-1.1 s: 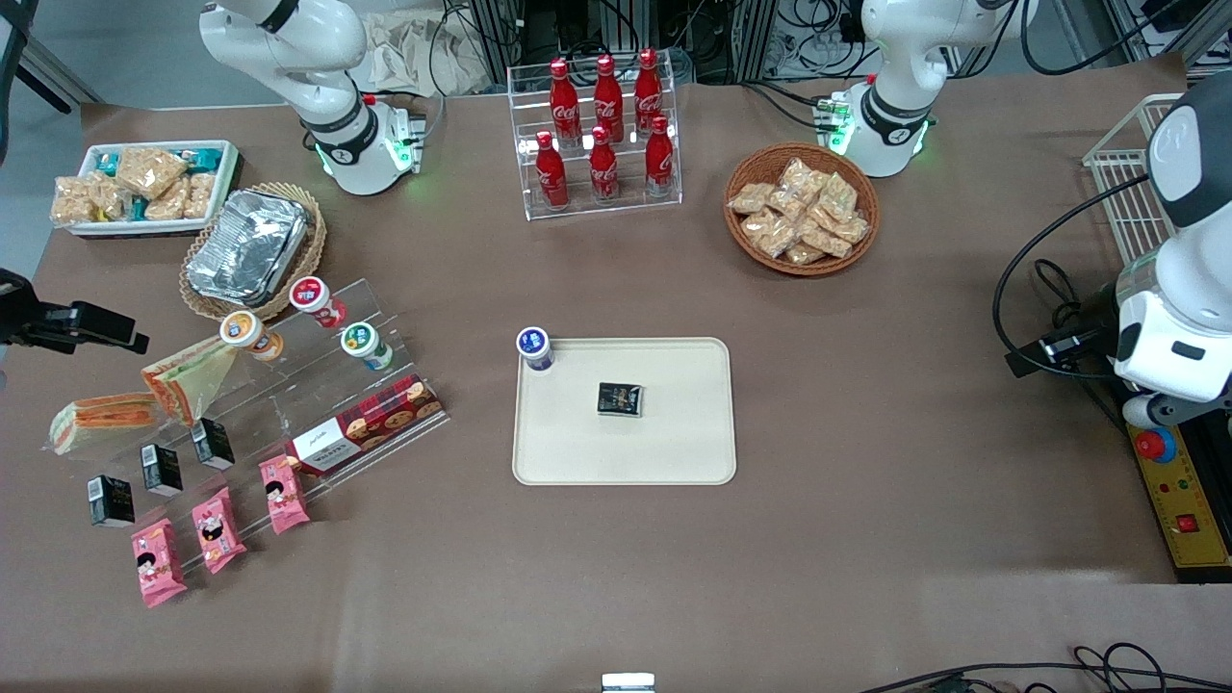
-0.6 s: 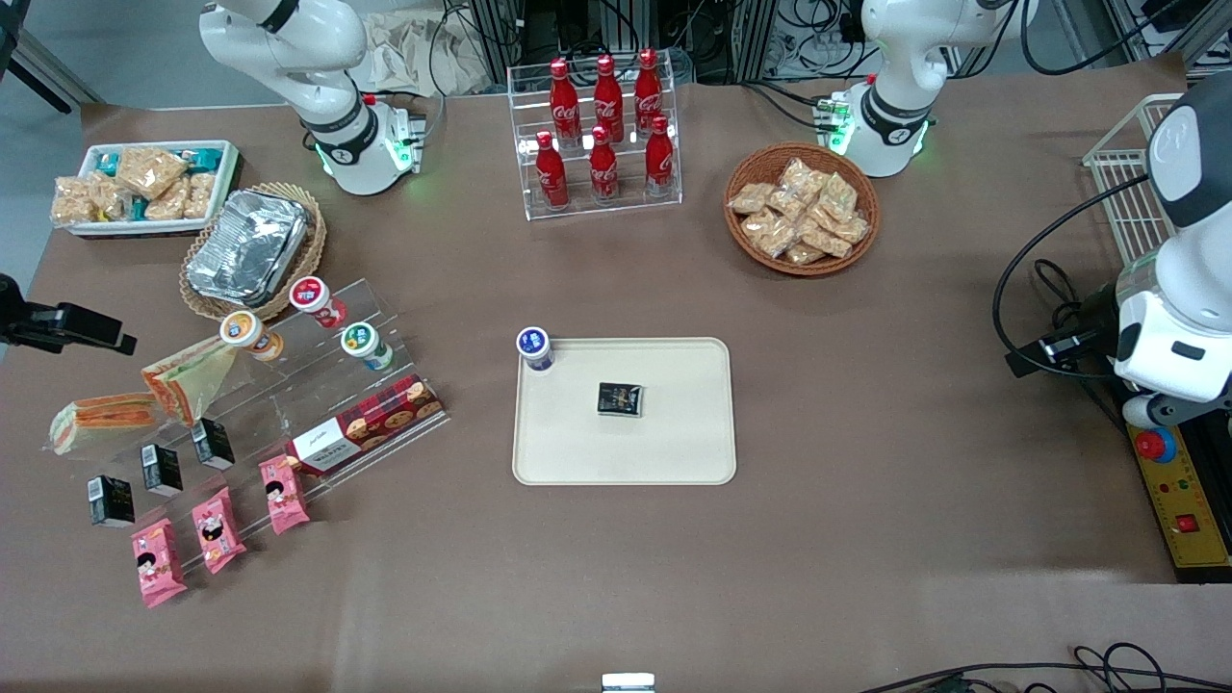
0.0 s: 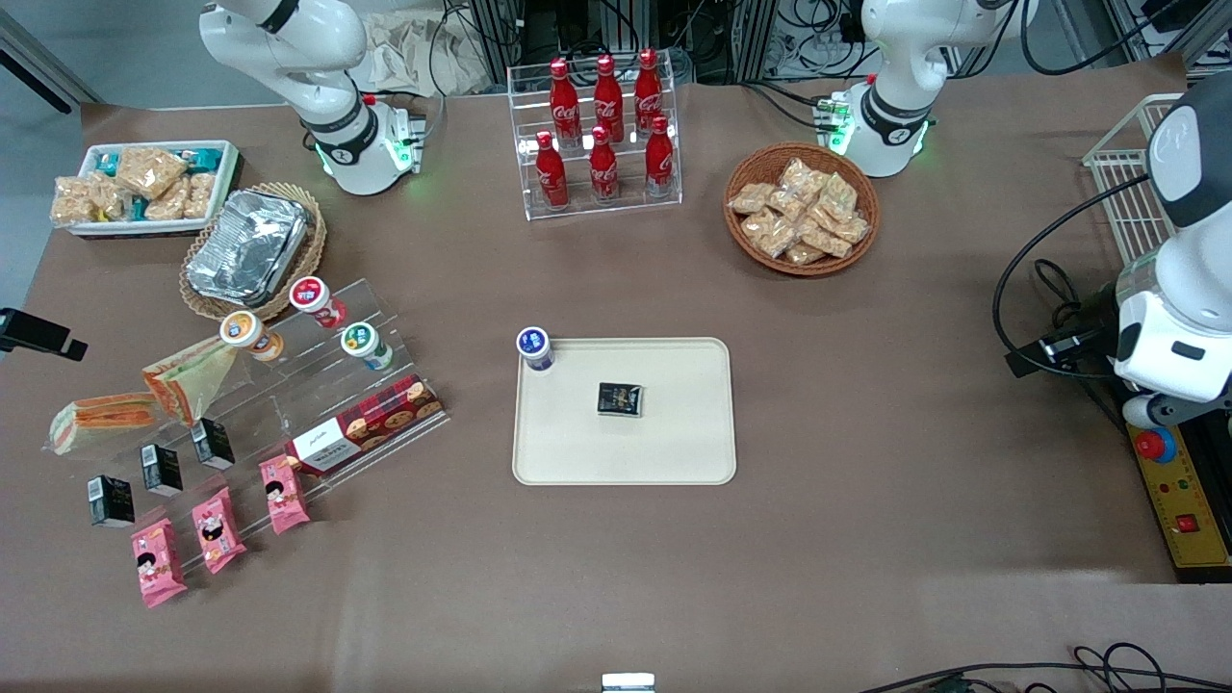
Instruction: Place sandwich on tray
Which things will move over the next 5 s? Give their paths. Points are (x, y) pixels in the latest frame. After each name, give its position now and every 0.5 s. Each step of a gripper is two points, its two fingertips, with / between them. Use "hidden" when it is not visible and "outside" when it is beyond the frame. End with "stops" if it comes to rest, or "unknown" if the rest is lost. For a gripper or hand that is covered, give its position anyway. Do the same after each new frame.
wrapped triangular sandwich: (102, 420) (102, 420) (102, 420) (102, 420) (102, 420) (102, 420) (101, 420) (96, 421) (71, 427) (67, 432) (100, 453)
gripper: (20, 344)/(84, 353) (7, 343)/(71, 356) (17, 350)/(57, 391) (40, 374)/(55, 427) (44, 382)/(35, 437) (79, 384)/(74, 438) (97, 393)/(94, 440) (97, 406)/(97, 433) (74, 410)/(79, 430) (65, 411)/(81, 425) (92, 429)/(116, 435)

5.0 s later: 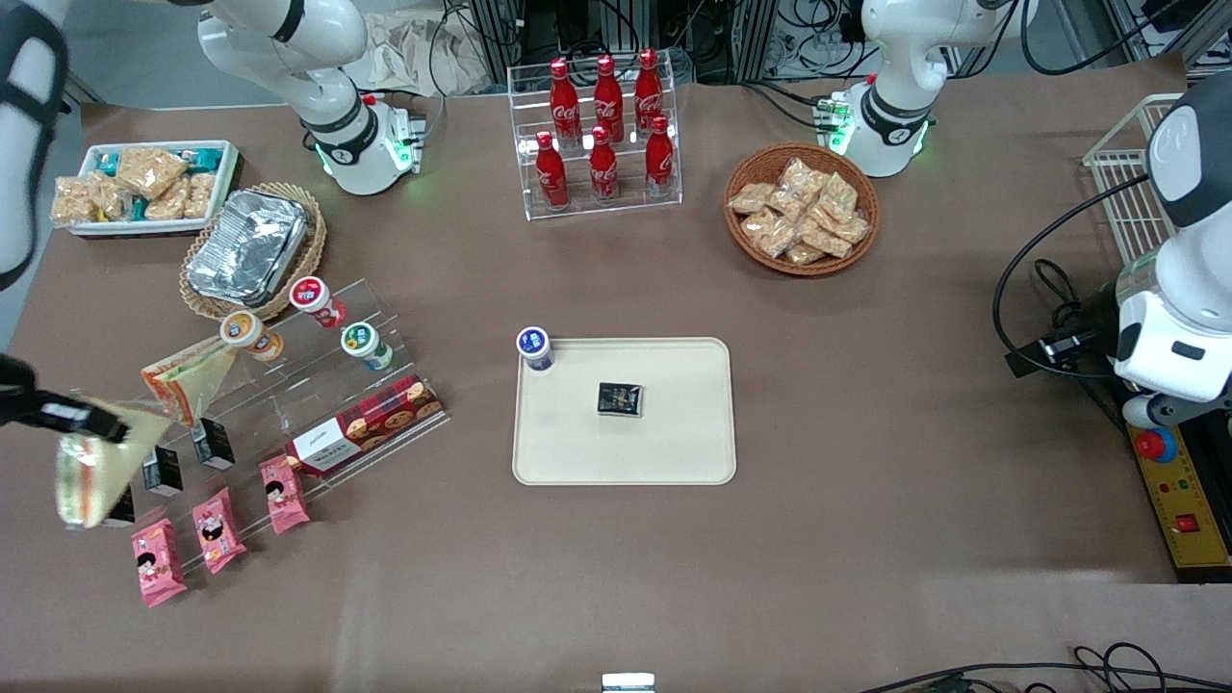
wrapped triangular sandwich: (102, 454) (380, 427) (512, 430) (588, 435) (623, 424) stops
gripper: (102, 429)/(126, 434) (351, 401)/(379, 390) (479, 419)/(499, 400) (557, 434)/(567, 414) (598, 423)/(603, 403) (599, 443)/(612, 403) (591, 448)/(613, 400) (441, 493)/(490, 448) (276, 500)/(342, 462) (230, 452)/(299, 436) unknown

